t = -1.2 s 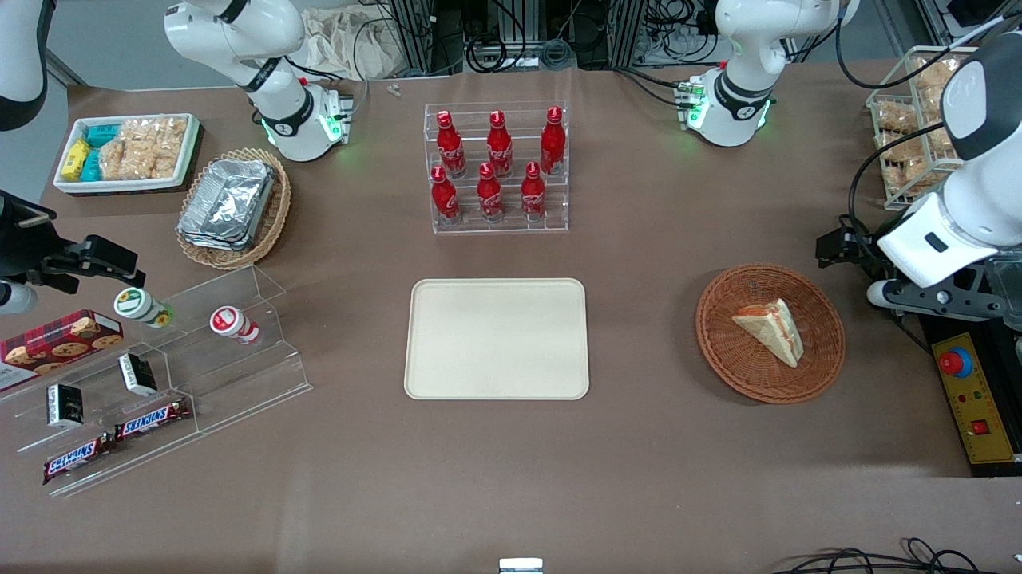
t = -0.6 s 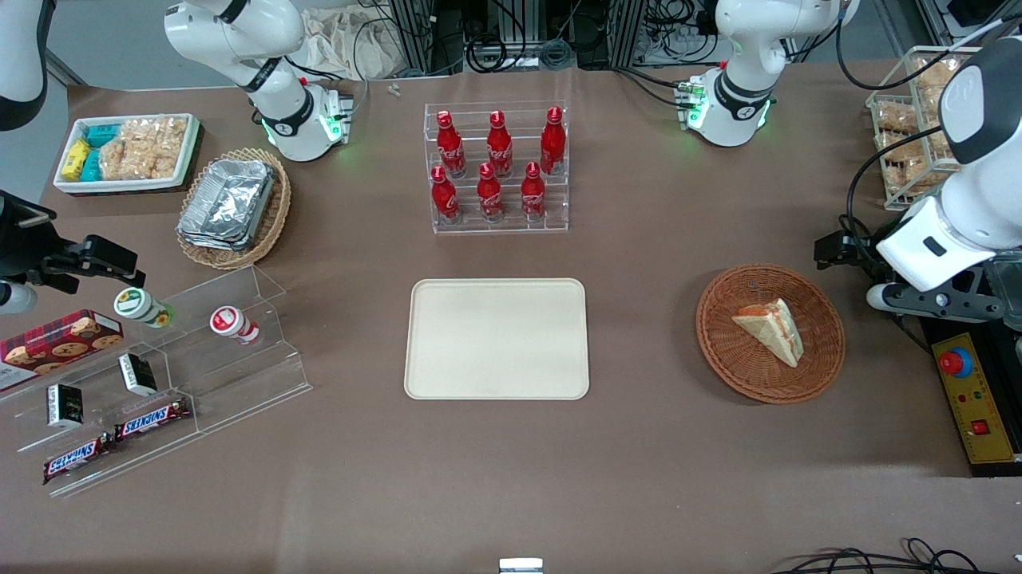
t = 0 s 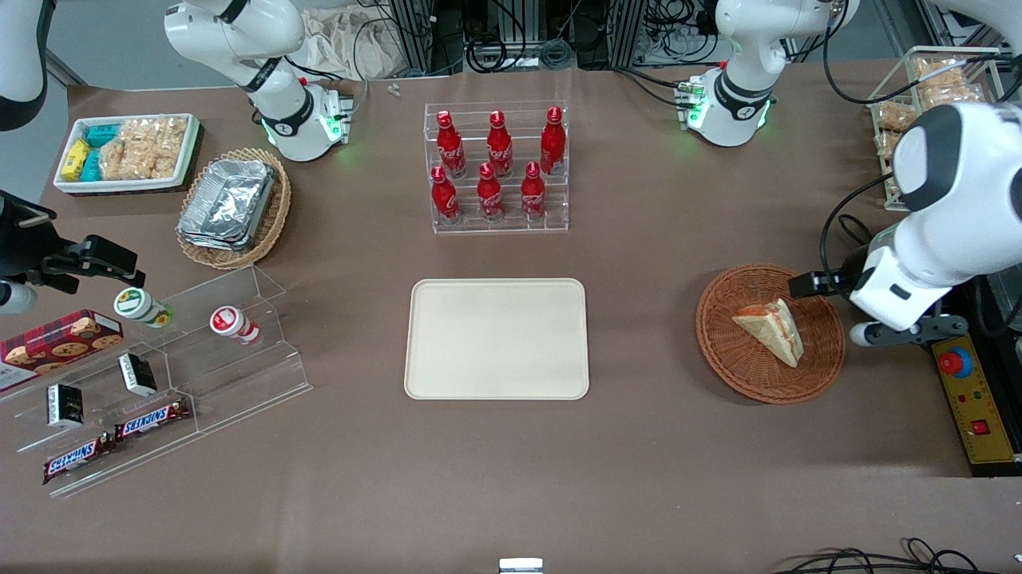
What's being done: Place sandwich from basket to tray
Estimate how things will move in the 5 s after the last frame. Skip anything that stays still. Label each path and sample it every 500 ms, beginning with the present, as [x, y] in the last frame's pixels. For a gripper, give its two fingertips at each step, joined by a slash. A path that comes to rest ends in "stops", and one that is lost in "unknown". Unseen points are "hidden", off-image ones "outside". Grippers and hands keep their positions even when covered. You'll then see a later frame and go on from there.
triangular sandwich: [773, 328] [773, 328] [773, 328] [773, 328] [772, 329] [776, 334] [792, 336] [731, 325] hidden hidden hidden
gripper: [796, 302]/[851, 295] [770, 334]/[809, 311] [762, 345]/[794, 317] [773, 342]/[802, 313] [766, 345]/[793, 317] [770, 345]/[780, 333] [799, 346]/[806, 339] [739, 322]/[750, 317] [607, 316]/[618, 314] [567, 330]/[576, 329] [565, 329]/[573, 328]

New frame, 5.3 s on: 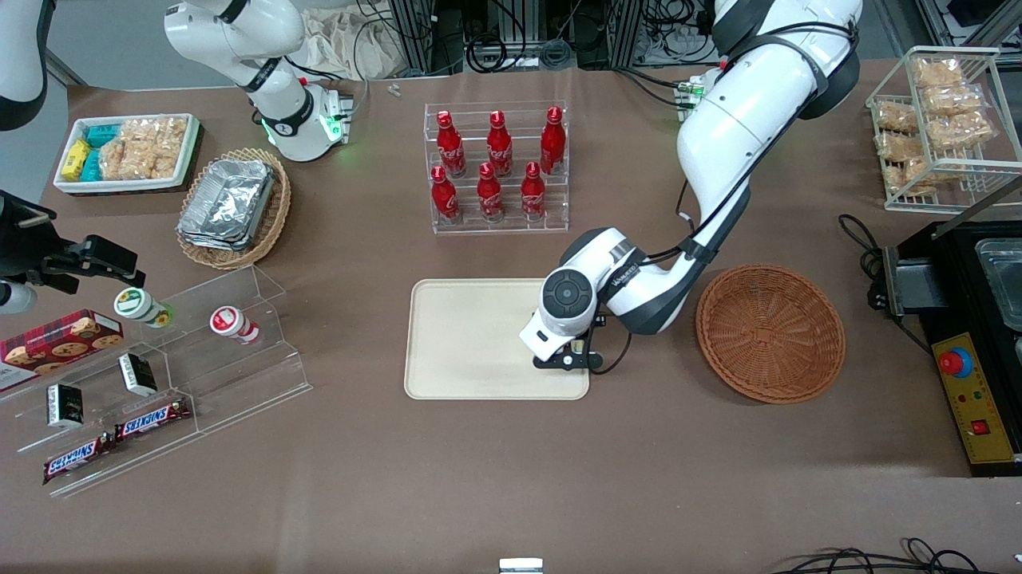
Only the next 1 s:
gripper: [558, 329]/[580, 328] [559, 341]/[604, 336] [643, 320]/[698, 314]

